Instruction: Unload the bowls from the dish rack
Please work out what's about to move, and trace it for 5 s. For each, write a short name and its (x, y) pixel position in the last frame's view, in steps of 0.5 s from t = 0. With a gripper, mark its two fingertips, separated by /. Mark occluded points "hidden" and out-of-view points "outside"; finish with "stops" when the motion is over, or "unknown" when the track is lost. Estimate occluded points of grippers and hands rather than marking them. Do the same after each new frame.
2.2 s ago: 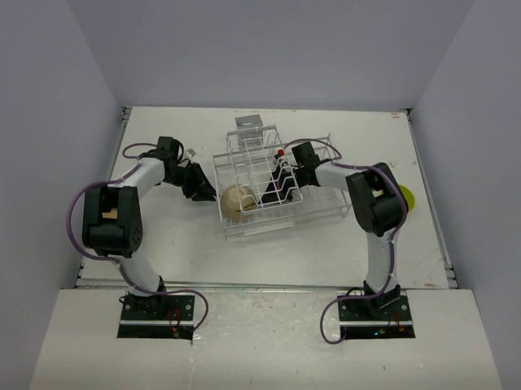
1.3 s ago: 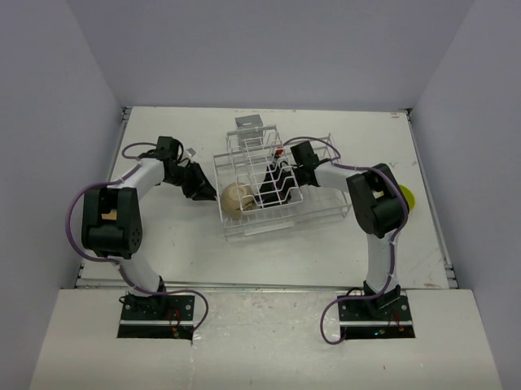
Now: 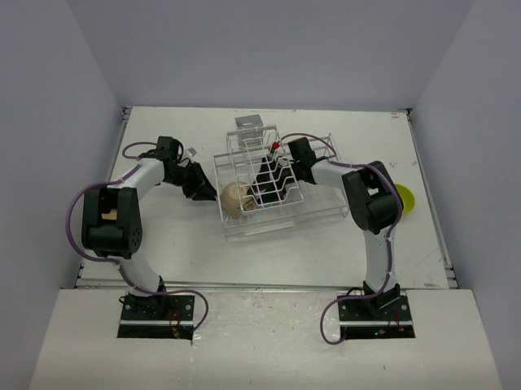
beige patterned bowl: (239, 200) (238, 197) (238, 194) (237, 192) (235, 187) (234, 184) (234, 184) (234, 184) (236, 187) (238, 191) (240, 193)
robot's right gripper: (248, 193)/(256, 202) (247, 190)/(253, 199) (246, 189)/(249, 197) (246, 187)/(247, 194) (242, 185)/(243, 189) (240, 182)/(240, 185) (240, 182)/(240, 184) (241, 182)/(240, 185) (243, 185)/(242, 187) (245, 191)/(245, 193) (248, 192)/(247, 194)

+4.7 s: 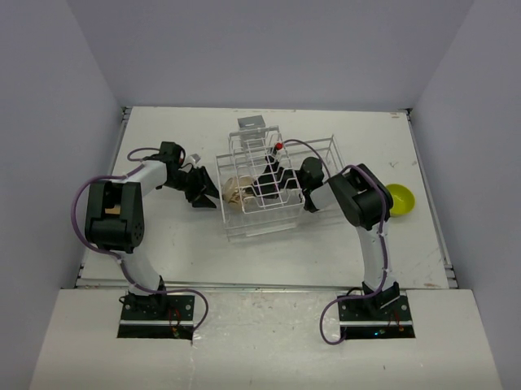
beige patterned bowl: (239, 193) (241, 193) (243, 193) (244, 193) (244, 192) (243, 192) (243, 191) (244, 192) (244, 193) (246, 195) (250, 194)
robot's right gripper: (246, 192)/(246, 194) (249, 191)/(249, 192) (253, 186)/(253, 187) (255, 184)/(255, 185) (252, 184)/(252, 185) (251, 184)/(251, 186) (249, 182)/(249, 183) (249, 182)/(249, 183) (250, 182)/(249, 183) (253, 185)/(253, 186) (258, 183)/(257, 184)

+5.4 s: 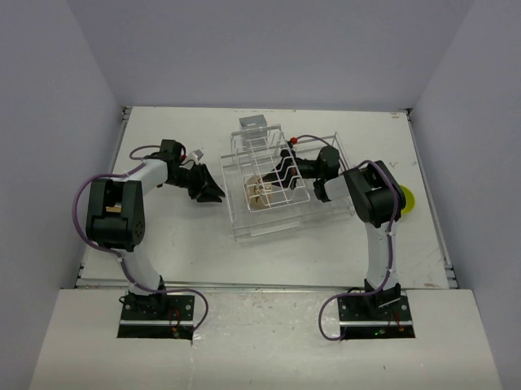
beige patterned bowl: (258, 193) (259, 192) (262, 190) (267, 187) (270, 185) (272, 183) (277, 183) (279, 185) (283, 177) (293, 176) (305, 162)
robot's right gripper: (263, 180)/(263, 181) (263, 179)/(263, 180) (264, 178)/(264, 179) (272, 174)/(272, 175) (277, 173)/(276, 174) (278, 173)/(278, 174) (281, 174)/(281, 174) (283, 177)/(283, 178) (288, 170)/(288, 170) (296, 169)/(297, 170) (304, 155)/(304, 155)

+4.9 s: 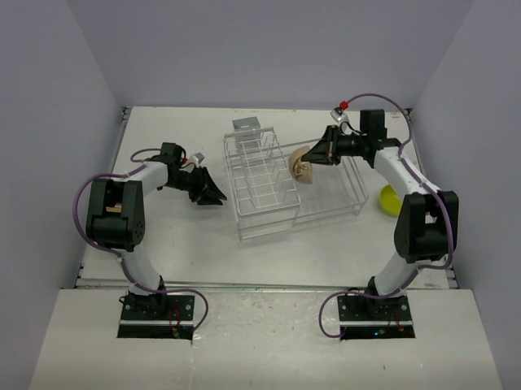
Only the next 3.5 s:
beige patterned bowl: (301, 165) (331, 146) (381, 148) (386, 157) (390, 166) stops
robot's left gripper: (223, 202)/(226, 199) (223, 204)/(226, 200) (223, 206)/(226, 203) (223, 207)/(226, 204) (222, 200)/(226, 196) (215, 193)/(220, 188) (211, 190)/(217, 184) (199, 181)/(209, 173)
robot's right gripper: (302, 159)/(303, 159) (323, 142)/(324, 142) (369, 135)/(370, 135) (377, 138)/(378, 138) (381, 158)/(382, 158) (377, 159)/(381, 160) (371, 150)/(384, 155) (363, 130)/(390, 140)

